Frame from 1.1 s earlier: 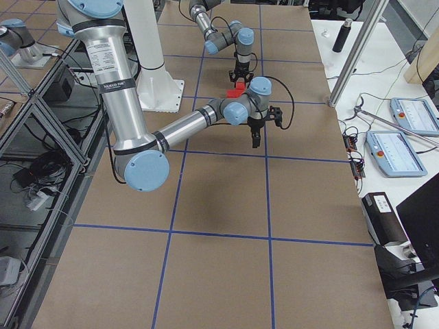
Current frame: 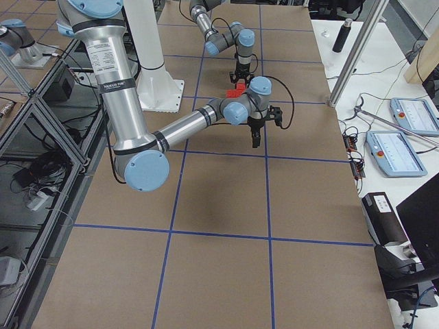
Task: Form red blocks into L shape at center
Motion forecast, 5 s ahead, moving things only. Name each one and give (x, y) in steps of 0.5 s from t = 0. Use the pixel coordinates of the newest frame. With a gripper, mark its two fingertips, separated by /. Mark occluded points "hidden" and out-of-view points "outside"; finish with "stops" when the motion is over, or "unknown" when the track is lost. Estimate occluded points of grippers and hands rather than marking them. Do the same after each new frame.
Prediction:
robot's left gripper: (236, 87)/(244, 87) (235, 87)/(244, 87) (235, 87)/(243, 88) (235, 88)/(243, 88) (233, 87)/(245, 87) (232, 86)/(246, 86) (226, 69)/(240, 72) (227, 38)/(237, 43) (239, 10)/(244, 15) outside/(247, 0) outside
robot's right gripper: (253, 132)/(255, 147) (253, 132)/(255, 147) (253, 132)/(255, 147) (253, 132)/(255, 147) (253, 132)/(255, 147) (253, 132)/(255, 147) (254, 132)/(256, 147) (263, 143)/(263, 160) (265, 165)/(267, 185) (264, 176)/(267, 197) (262, 180)/(265, 202)

